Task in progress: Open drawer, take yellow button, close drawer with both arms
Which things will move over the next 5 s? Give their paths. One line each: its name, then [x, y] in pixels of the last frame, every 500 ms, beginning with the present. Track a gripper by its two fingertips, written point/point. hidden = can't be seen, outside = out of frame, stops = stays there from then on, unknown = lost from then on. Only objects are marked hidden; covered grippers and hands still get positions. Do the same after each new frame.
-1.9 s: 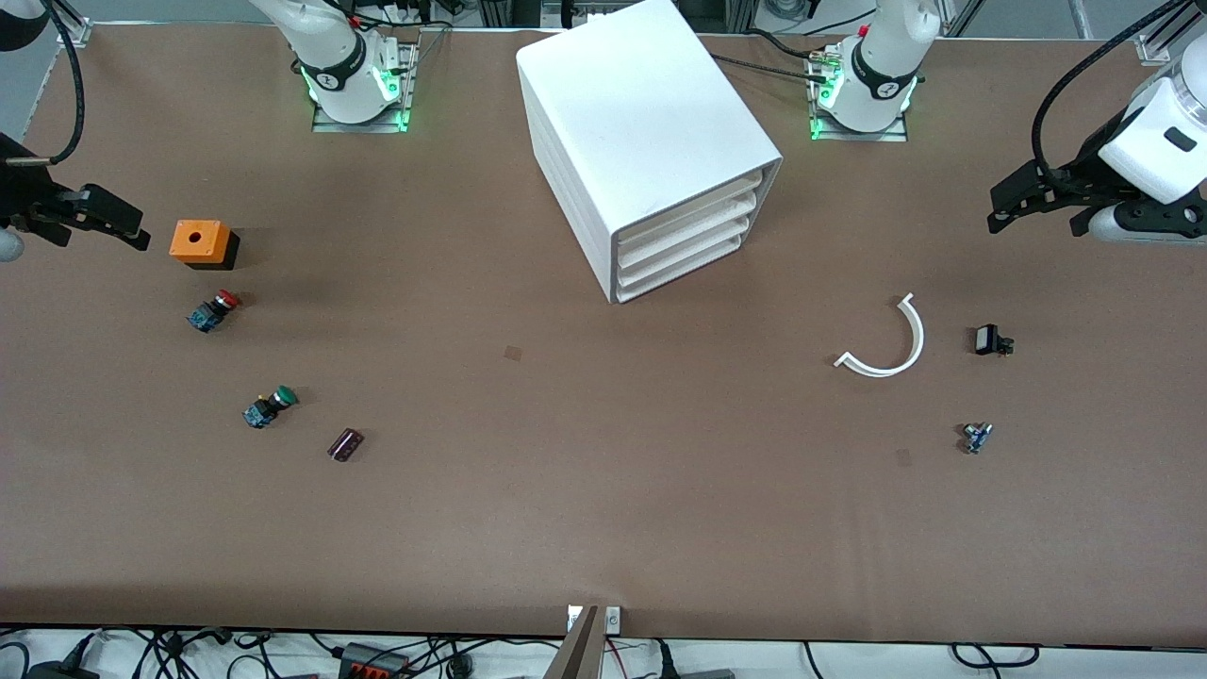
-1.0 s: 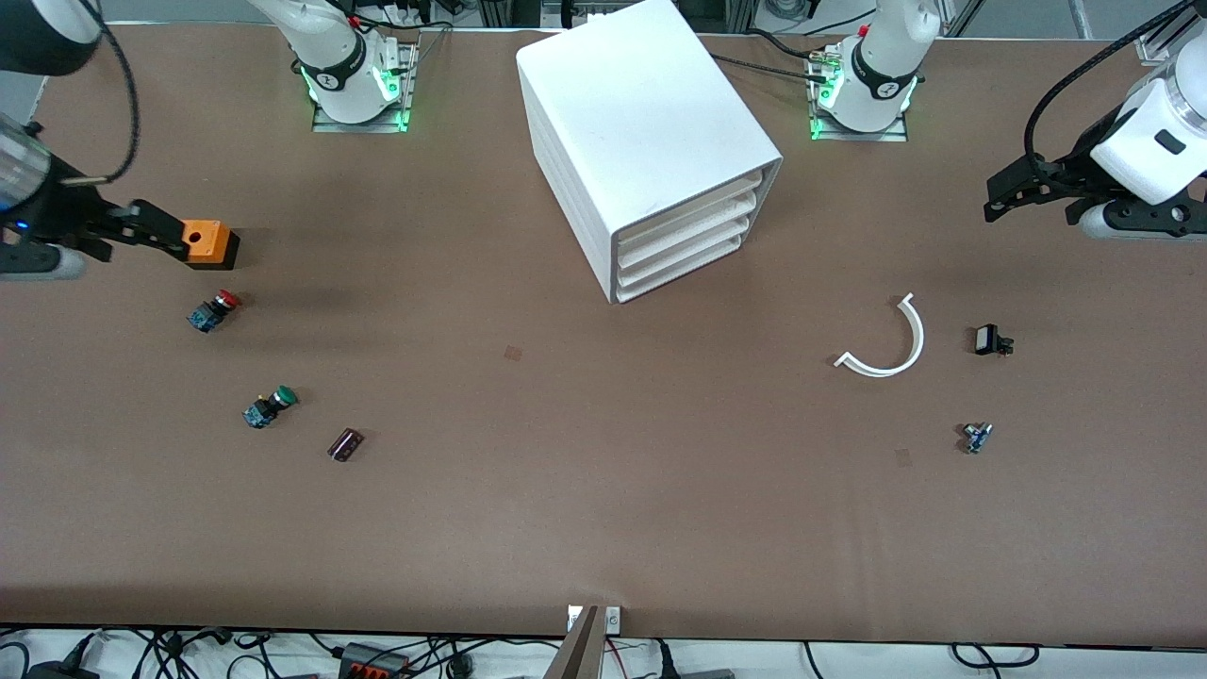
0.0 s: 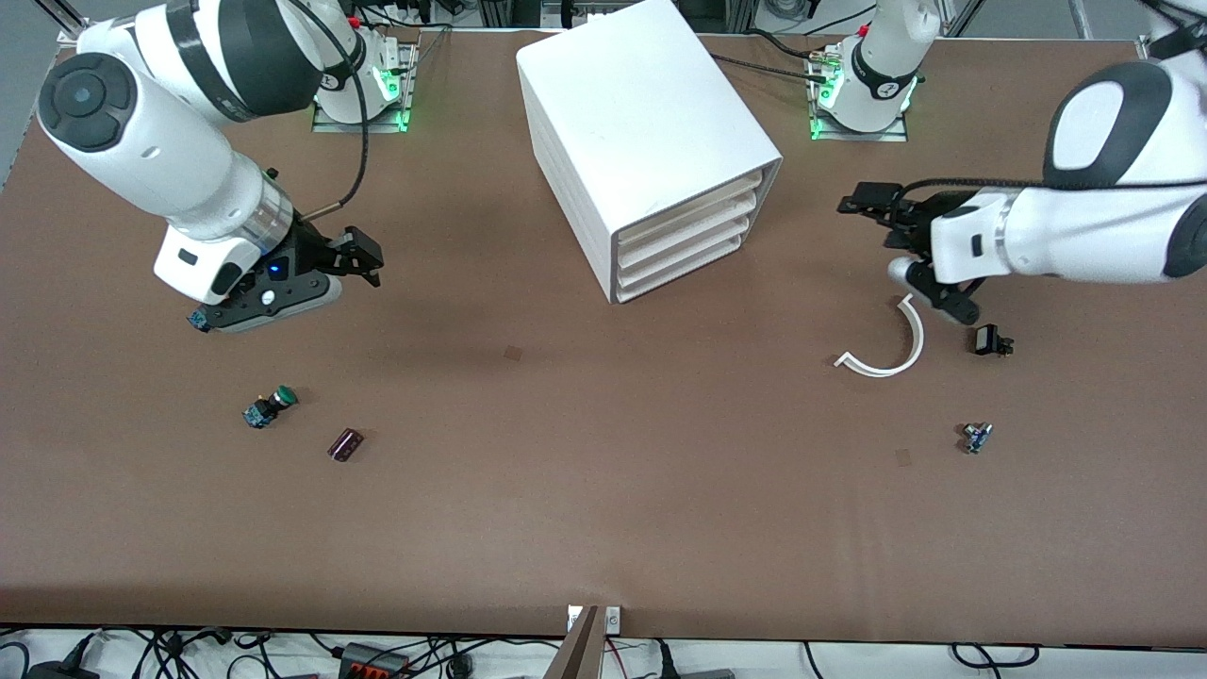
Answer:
white drawer: [653, 130] [653, 130] [653, 130] [653, 130] [653, 130] [662, 162] [678, 198] [687, 212] stops
yellow push button: hidden hidden hidden hidden hidden [666, 213] [679, 244] [689, 259] stops
robot's left gripper: [844, 206]/[886, 238] [774, 212]/[791, 246] [728, 208]/[728, 230] [714, 200]/[709, 217] [705, 195]/[702, 201] [715, 215]/[713, 219] [735, 265]/[734, 269] [745, 279]/[744, 284] [784, 296]/[782, 311] [867, 291]/[895, 311] [941, 306]/[998, 317]
robot's right gripper: [305, 302]/[371, 282] [320, 315]/[384, 294] [326, 314]/[390, 293] [327, 316]/[391, 295] [326, 319]/[391, 297] [356, 329]/[422, 303] [439, 328]/[502, 295] [546, 304]/[602, 270] [611, 290]/[654, 264] [655, 274]/[699, 253] [663, 271]/[705, 254]

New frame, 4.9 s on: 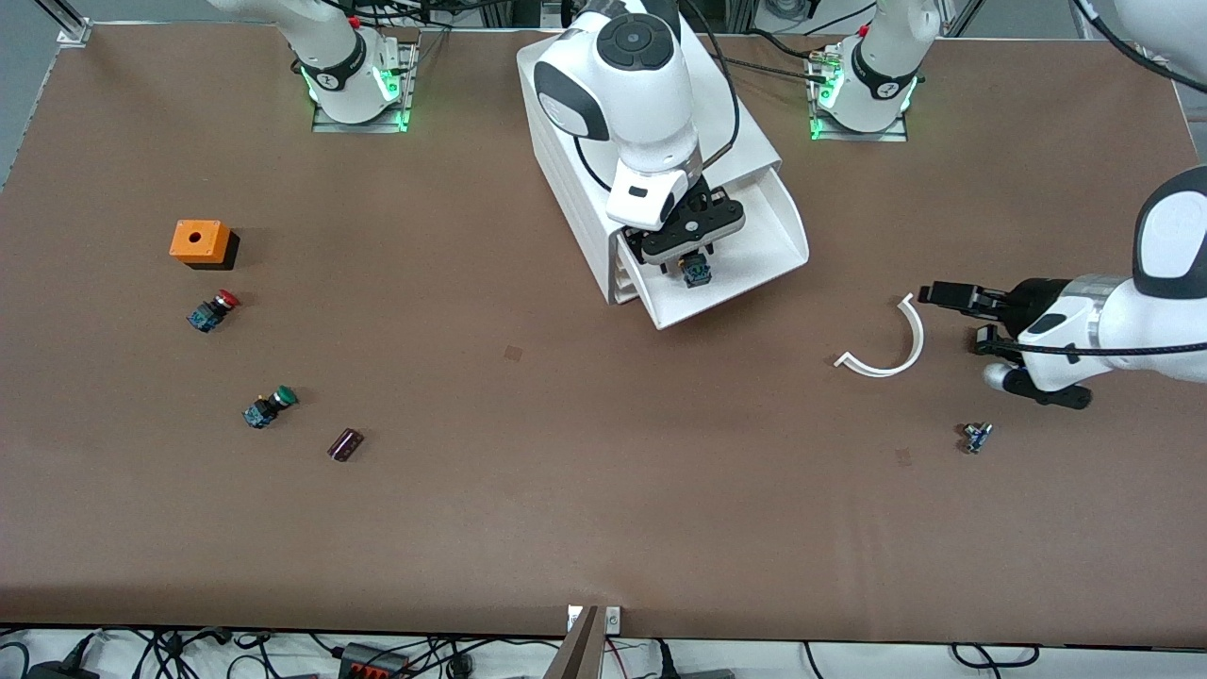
white drawer: [688, 213] [688, 213] [688, 213] [688, 213] [688, 213] [688, 213] [688, 213] [688, 213] [685, 207] [671, 175] [658, 144]
yellow push button: [690, 260] [690, 260] [690, 260] [654, 276] [612, 295] [570, 313] [481, 330] [403, 348] [387, 363] [391, 371] [394, 378]
robot's left gripper: [923, 295]/[973, 309] [961, 321]/[1022, 329] [964, 317]/[1027, 325] [958, 316]/[1021, 325] [958, 315]/[1021, 324] [905, 311]/[970, 306] [801, 335]/[858, 317] [752, 335]/[803, 313] [734, 299]/[786, 279] [707, 280]/[758, 259] [682, 254]/[733, 234]
robot's right gripper: [664, 269]/[706, 252] [671, 269]/[712, 253] [673, 270]/[714, 256] [685, 272]/[709, 264] [683, 273]/[709, 264] [563, 315]/[592, 313] [432, 351]/[460, 348] [388, 357]/[413, 354] [370, 374]/[392, 365] [375, 382]/[395, 372] [383, 391]/[406, 380]

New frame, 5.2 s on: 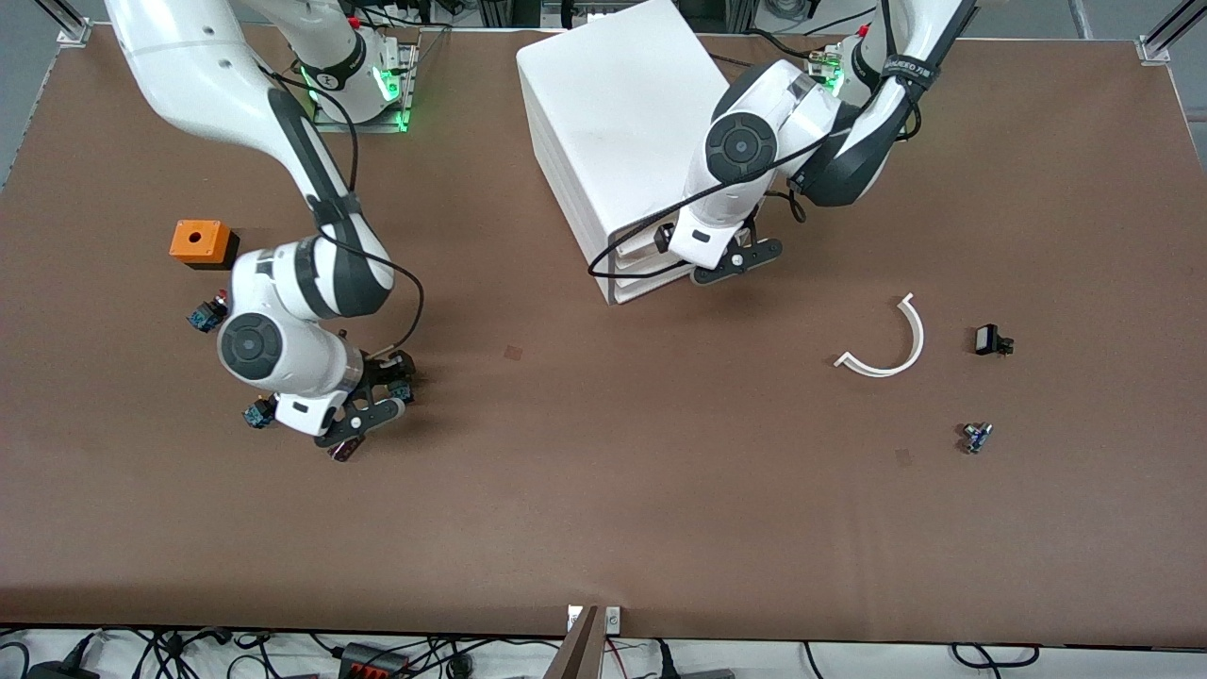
robot's left gripper: [674, 245]/[725, 225] [666, 237]/[717, 218] [679, 251]/[732, 231] [803, 291]/[865, 279] [935, 282]/[1009, 288] [1019, 250]/[1095, 263] [1005, 246]/[1079, 253] [1009, 238]/[1084, 245] stops
robot's right gripper: [364, 392]/[402, 376] [282, 356]/[343, 339] [195, 327]/[265, 316] [96, 308]/[174, 307] outside/[79, 283] [5, 269]/[90, 272] [34, 235]/[114, 239] [34, 238]/[114, 242] [35, 238]/[115, 242] [48, 240]/[126, 243] [55, 236]/[133, 239]

